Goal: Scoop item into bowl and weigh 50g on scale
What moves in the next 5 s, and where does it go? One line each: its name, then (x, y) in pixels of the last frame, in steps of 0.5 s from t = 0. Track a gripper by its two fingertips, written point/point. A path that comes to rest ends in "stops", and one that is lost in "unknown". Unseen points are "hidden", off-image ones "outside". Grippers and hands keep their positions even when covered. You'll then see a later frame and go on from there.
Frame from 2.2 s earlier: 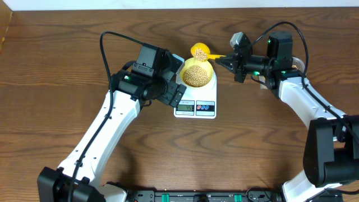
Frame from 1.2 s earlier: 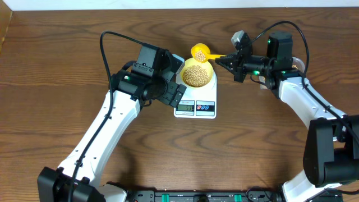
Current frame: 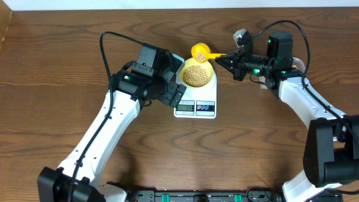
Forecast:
yellow measuring scoop: (206, 53) (239, 48) (271, 43) (287, 43) (289, 44) (287, 48) (297, 60) (301, 65) (300, 64) (293, 61) (264, 47)
robot's right gripper: (216, 59)/(216, 59) (250, 49)/(250, 49) (282, 51)/(282, 51) (297, 52)/(297, 52) (299, 52)/(299, 52) (295, 58)/(295, 58) (297, 75)/(297, 75) (312, 73)/(312, 73) (305, 73)/(305, 73) (304, 70)/(304, 70) (267, 55)/(267, 55)

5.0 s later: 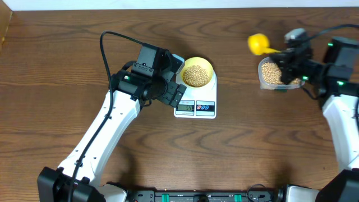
yellow measuring scoop: (264, 47) (219, 54) (210, 60) (200, 66) (198, 68) (198, 68) (198, 69) (198, 73) (200, 73) (205, 67) (206, 64)
robot's right gripper: (267, 55)/(267, 55) (227, 62)/(227, 62) (209, 73)/(209, 73) (206, 75)/(206, 75) (208, 74)/(208, 74) (209, 75)/(209, 75) (206, 78)/(206, 78) (207, 84)/(207, 84) (208, 82)/(208, 82) (217, 74)/(217, 74) (216, 70)/(216, 70)

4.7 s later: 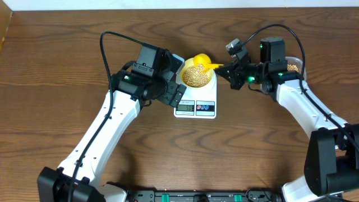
yellow measuring scoop: (207, 64) (206, 64) (205, 63) (204, 63) (205, 65) (205, 66) (204, 68) (199, 72) (195, 77) (195, 77) (197, 75)
robot's right gripper: (216, 70)/(216, 70) (216, 70)/(216, 70) (215, 70)/(215, 70) (214, 70)/(214, 70) (216, 68)/(216, 68) (210, 74)/(210, 74) (213, 75)/(213, 75) (208, 79)/(208, 79) (203, 85)/(203, 85) (202, 86)/(202, 86) (209, 81)/(209, 81)

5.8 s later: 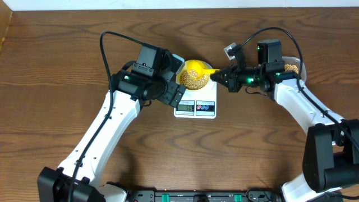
yellow measuring scoop: (200, 70) (199, 62) (217, 48) (258, 37) (281, 41) (291, 52) (297, 64) hidden (297, 67) (295, 70) hidden
robot's right gripper: (212, 76)/(212, 76) (211, 70)/(211, 70) (227, 55)/(227, 55) (274, 45)/(274, 45) (288, 51)/(288, 51) (298, 66)/(298, 66) (301, 74)/(301, 74) (291, 74)/(291, 74) (298, 73)/(298, 73) (293, 74)/(293, 74) (282, 74)/(286, 76)

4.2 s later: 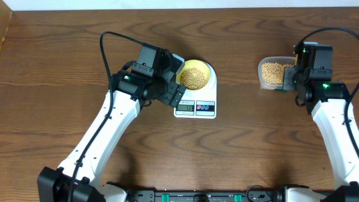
yellow measuring scoop: (297, 67) (293, 72) hidden hidden hidden (291, 78) stops
robot's right gripper: (297, 73)/(297, 73) (287, 74)/(287, 74) (279, 73)/(289, 78) (270, 74)/(297, 84) (272, 76)/(300, 86) (275, 74)/(304, 80) (275, 74)/(304, 80) (275, 74)/(304, 80) (275, 74)/(304, 81) (278, 73)/(309, 79) (285, 80)/(318, 87)

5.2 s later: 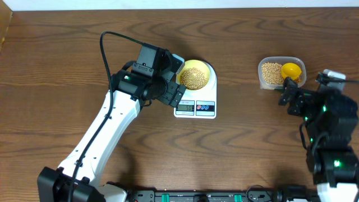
robot's left gripper: (162, 79)/(183, 93) (162, 79)/(183, 93) (162, 79)/(183, 93) (162, 79)/(183, 93) (162, 79)/(183, 93) (161, 79)/(183, 93) (161, 79)/(183, 93) (161, 79)/(183, 93) (161, 79)/(183, 93) (161, 79)/(183, 94) (158, 88)/(181, 103)
robot's right gripper: (287, 79)/(320, 86) (289, 82)/(323, 87) (288, 88)/(323, 92) (284, 99)/(320, 101) (276, 108)/(311, 108) (272, 113)/(305, 112) stops

